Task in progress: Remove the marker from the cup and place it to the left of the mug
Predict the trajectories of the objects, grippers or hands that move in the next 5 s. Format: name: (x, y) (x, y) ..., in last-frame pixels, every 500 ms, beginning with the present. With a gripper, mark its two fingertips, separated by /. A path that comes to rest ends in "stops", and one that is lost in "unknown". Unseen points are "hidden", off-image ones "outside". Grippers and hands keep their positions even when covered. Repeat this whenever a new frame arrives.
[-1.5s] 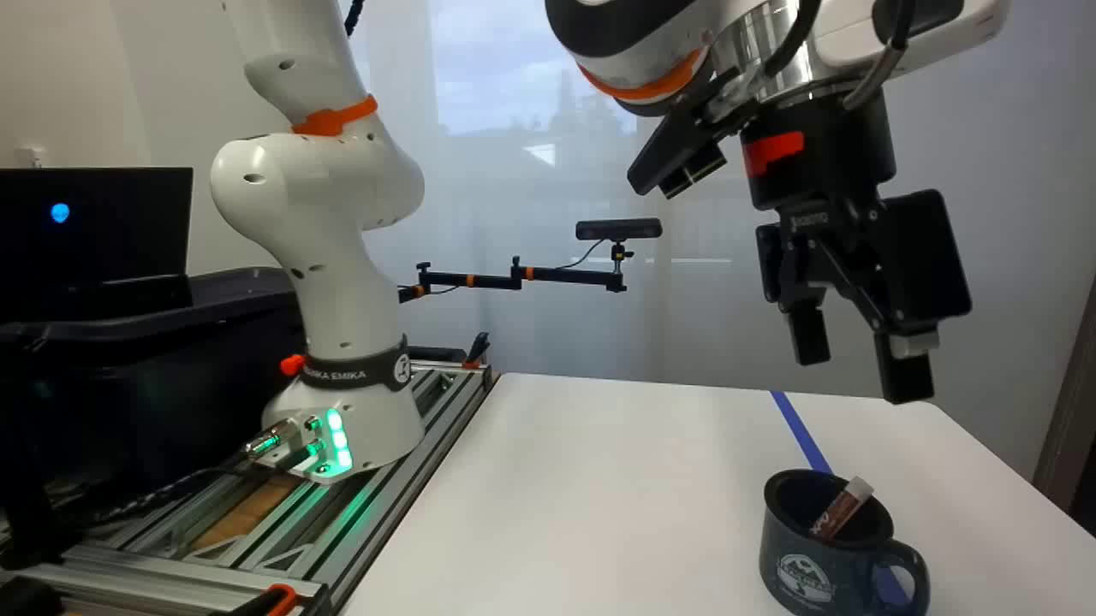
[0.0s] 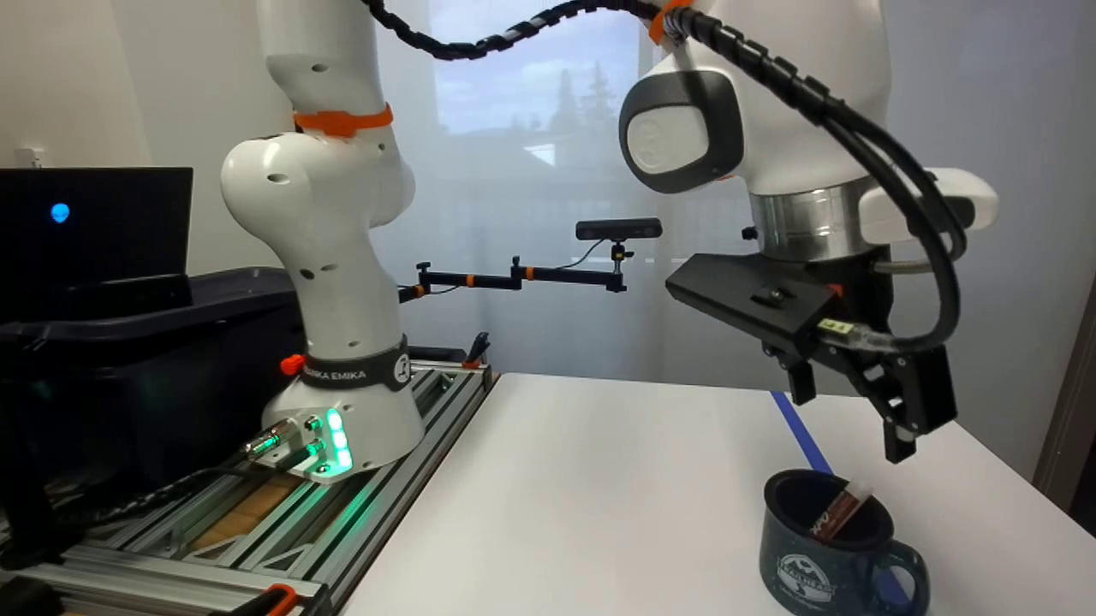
brown dry-erase marker: (829, 525) (829, 525) (829, 525) (829, 525) (829, 525) (829, 525) (829, 525) (830, 521) (832, 513) (822, 478) (801, 441)
gripper: (896, 454)/(806, 403) (893, 497)/(805, 437) (893, 510)/(806, 448) (862, 514)/(803, 467) (856, 504)/(813, 468) (857, 508)/(818, 472) (866, 522)/(827, 487) (858, 515)/(839, 502) (860, 499)/(840, 486) (851, 456)/(830, 446) (826, 413)/(806, 407)

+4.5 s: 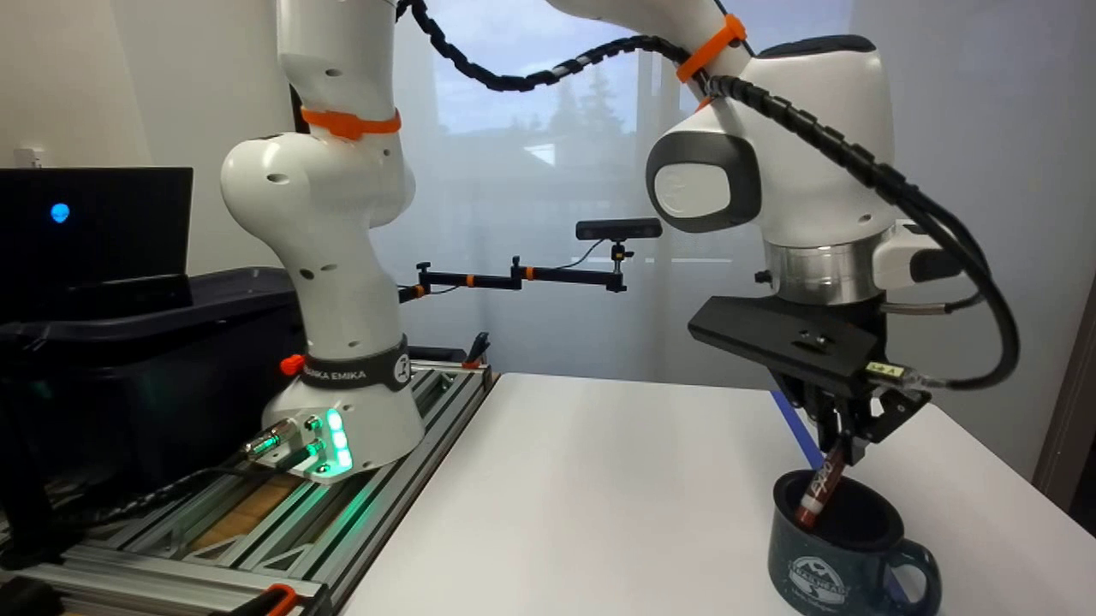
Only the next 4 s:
brown dry-erase marker: (824, 481) (803, 444) (760, 435) (744, 465) (759, 492) (763, 493) stops
gripper: (851, 458)/(831, 449) (829, 416)/(808, 410) (778, 406)/(761, 401) (760, 450)/(744, 444) (779, 470)/(762, 465) (782, 476)/(753, 467) (814, 442)/(749, 412) (824, 407)/(767, 369) (837, 413)/(793, 371)

